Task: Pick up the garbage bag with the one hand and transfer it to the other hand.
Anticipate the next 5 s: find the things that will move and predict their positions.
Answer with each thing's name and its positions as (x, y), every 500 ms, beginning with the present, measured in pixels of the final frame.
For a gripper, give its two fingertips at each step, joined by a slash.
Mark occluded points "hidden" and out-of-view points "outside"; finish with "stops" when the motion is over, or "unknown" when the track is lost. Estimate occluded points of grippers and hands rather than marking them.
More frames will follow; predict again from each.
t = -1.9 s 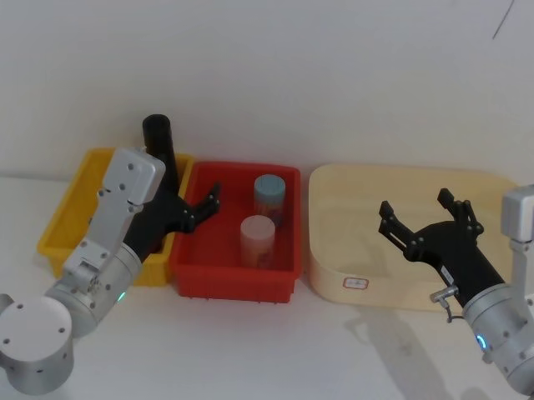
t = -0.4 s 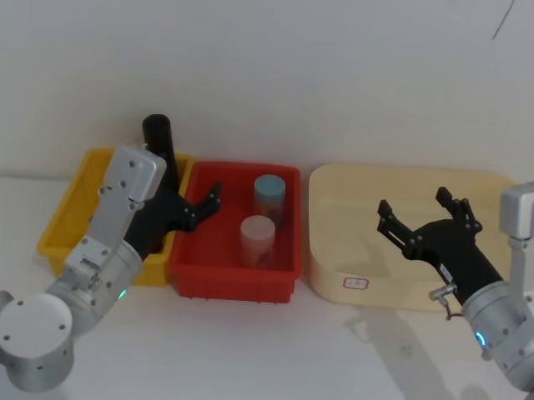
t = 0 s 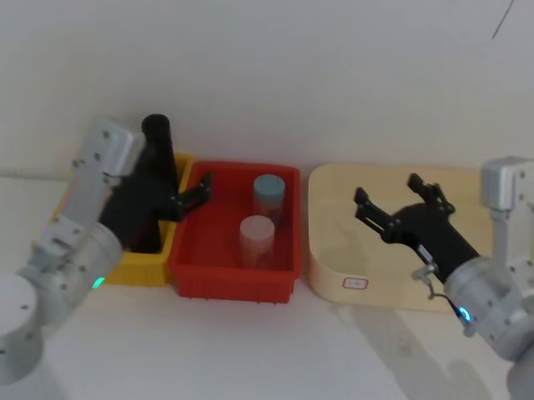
robot's left gripper: (157, 143)/(211, 172) (77, 166)/(132, 193) (50, 163)/(101, 187) (80, 144)/(126, 166) (108, 141)/(150, 162) (122, 154)/(161, 174) (130, 162)/(168, 183) (132, 158)/(170, 180) stops
robot's right gripper: (358, 188)/(409, 174) (302, 167)/(350, 155) (267, 169)/(315, 159) (251, 182)/(299, 171) (241, 191)/(289, 178) (239, 196)/(286, 182) (239, 197)/(285, 183) (236, 209)/(281, 192) (234, 220)/(276, 202) (233, 227)/(274, 208) (235, 232)/(275, 213)

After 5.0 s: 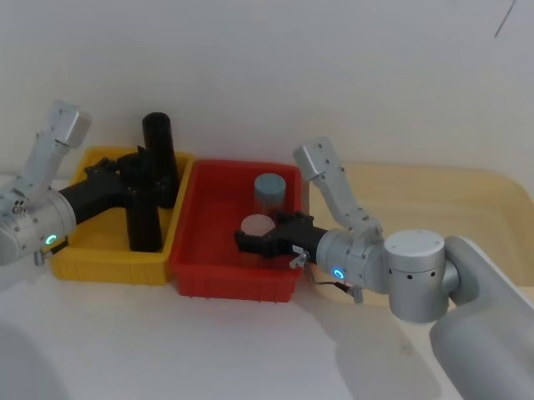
black garbage bag roll: (140, 203) (141, 203) (145, 193) (151, 178) (157, 163) (189, 135) (246, 118) (300, 119) (324, 129) (335, 133) (352, 137)
pink-lidded toothpick jar: (258, 242) (260, 240) (262, 231) (265, 217) (268, 203) (299, 166) (365, 134) (442, 133) (510, 169) (508, 228) (503, 239)
robot's left gripper: (132, 157)/(171, 178) (132, 157)/(171, 178) (139, 160)/(166, 175) (143, 162)/(161, 172) (153, 133)/(172, 144) (194, 85)/(213, 96) (254, 66)/(271, 78) (314, 73)/(329, 85) (338, 85)/(352, 99) (346, 88)/(361, 102) (363, 94)/(378, 107)
robot's right gripper: (235, 232)/(275, 213) (241, 231)/(269, 216) (242, 231)/(268, 217) (242, 231)/(268, 217) (244, 204)/(272, 191) (279, 148)/(310, 134) (347, 113)/(383, 101) (428, 112)/(468, 104) (504, 149)/outside (518, 185)/outside (515, 192)/outside

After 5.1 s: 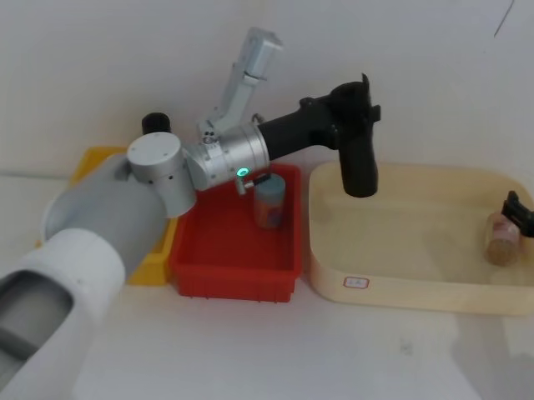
black garbage bag roll: (355, 138) (372, 144) (376, 146) (377, 147) (377, 147) (377, 147) (377, 147) (377, 147) (378, 146) (380, 145) (397, 143)
robot's left gripper: (368, 95)/(383, 108) (386, 100)/(401, 114) (391, 102)/(405, 116) (392, 102)/(407, 117) (392, 103)/(407, 117) (392, 103)/(407, 117) (392, 103)/(407, 117) (392, 103)/(407, 117) (392, 103)/(407, 117) (389, 99)/(411, 120) (384, 96)/(415, 125)
robot's right gripper: (512, 192)/outside (475, 199)/outside (422, 214)/(476, 197) (385, 209)/(434, 188) (381, 195)/(430, 173) (370, 188)/(415, 165) (357, 181)/(401, 160) (354, 176)/(389, 159) (359, 172)/(380, 161) (358, 171)/(379, 161) (374, 169)/(396, 161)

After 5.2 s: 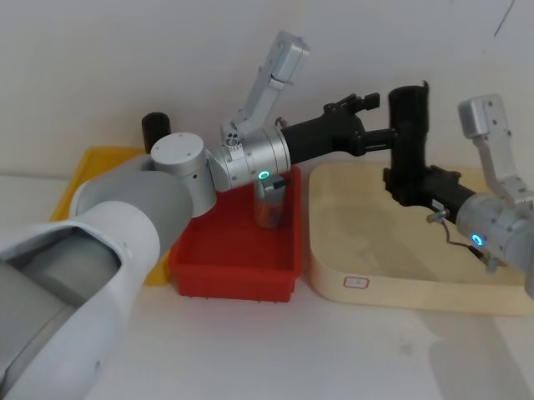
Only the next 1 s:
black garbage bag roll: (409, 142) (415, 199) (403, 229)
robot's right gripper: (386, 169)/(409, 163) (423, 172)/(462, 170) (458, 179)/(507, 185)

